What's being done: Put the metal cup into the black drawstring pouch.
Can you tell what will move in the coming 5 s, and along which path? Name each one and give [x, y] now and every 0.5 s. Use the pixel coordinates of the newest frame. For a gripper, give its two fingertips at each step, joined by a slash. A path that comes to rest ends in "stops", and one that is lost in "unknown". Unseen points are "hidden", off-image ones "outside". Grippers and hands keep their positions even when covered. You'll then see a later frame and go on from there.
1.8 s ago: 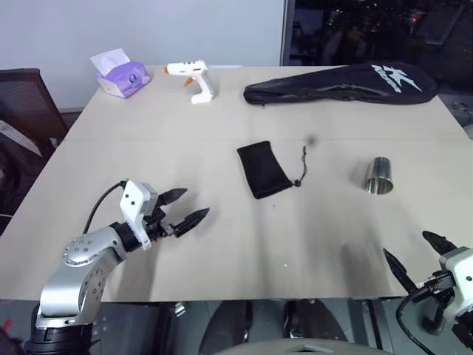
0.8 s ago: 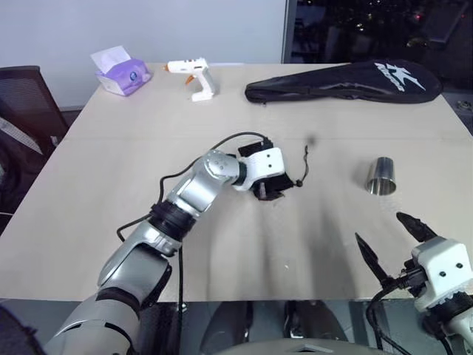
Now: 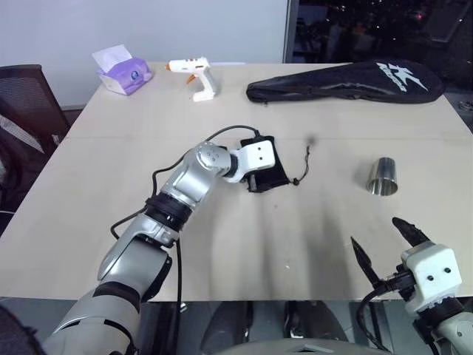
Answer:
black drawstring pouch: [264, 164] [262, 163] [263, 159] [267, 153] [267, 151] [268, 153] [271, 156] [269, 155] [269, 153] [267, 141] [271, 129]
metal cup: [381, 176] [381, 176] [381, 176] [381, 176] [381, 176] [353, 171] [305, 163] [301, 171] [293, 179] [282, 168] [286, 147]
left gripper: [271, 183]/[272, 188] [268, 182]/[269, 186] [268, 178]/[270, 181] [273, 161]/[274, 165] [275, 152]/[276, 156] [278, 154]/[279, 159] [286, 159]/[286, 164] [284, 157]/[284, 162] [283, 155]/[283, 160] [286, 158]/[285, 162] [283, 154]/[282, 158]
right gripper: [350, 236]/[392, 218] [339, 233]/[380, 212] [342, 226]/[383, 206] [372, 210]/[417, 195] [383, 190]/[414, 183] [353, 177]/[368, 171] [308, 166]/[316, 158] [305, 173]/[312, 165] [296, 182]/[304, 174] [284, 170]/[291, 163] [291, 150]/[297, 143]

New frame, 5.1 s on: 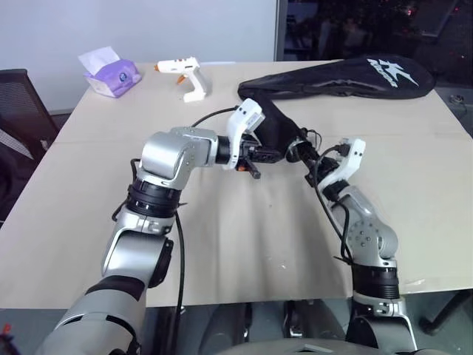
black drawstring pouch: [272, 127] [268, 128] [268, 136] [268, 154] [275, 165] [272, 160] [269, 156] [296, 188] [302, 188] stops
metal cup: [288, 143] hidden hidden hidden hidden hidden [271, 160] hidden hidden hidden hidden
left gripper: [282, 153]/[282, 157] [290, 148]/[289, 152] [298, 137]/[297, 141] [286, 142]/[285, 146] [274, 148]/[273, 152] [272, 142]/[272, 146] [271, 136]/[271, 141] [299, 133]/[307, 142] [344, 149]/[351, 160] [349, 155]/[350, 161] [349, 156]/[349, 161]
right gripper: [293, 146]/[299, 139] [279, 149]/[285, 143] [266, 150]/[273, 144] [270, 157]/[276, 151] [281, 166]/[287, 159] [294, 165]/[299, 161] [306, 165]/[310, 162] [353, 130]/[358, 126] [359, 126]/[364, 121] [358, 126]/[363, 121] [369, 135]/[373, 130]

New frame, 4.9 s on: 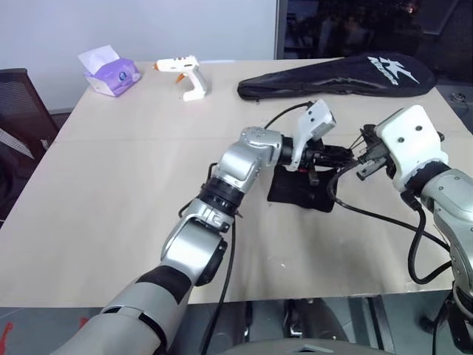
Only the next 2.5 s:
black drawstring pouch: [302, 188] [298, 188] [296, 185] [298, 177] [300, 173] [286, 177]
left gripper: [353, 152]/[353, 158] [335, 170]/[335, 174] [325, 158]/[326, 164] [322, 149]/[329, 162] [302, 151]/[316, 166] [250, 155]/[268, 170]
right gripper: [361, 131]/[365, 126] [402, 152]/[406, 147] [401, 186]/[424, 179] [387, 189]/[423, 177] [358, 174]/[389, 163] [343, 192]/[373, 178]

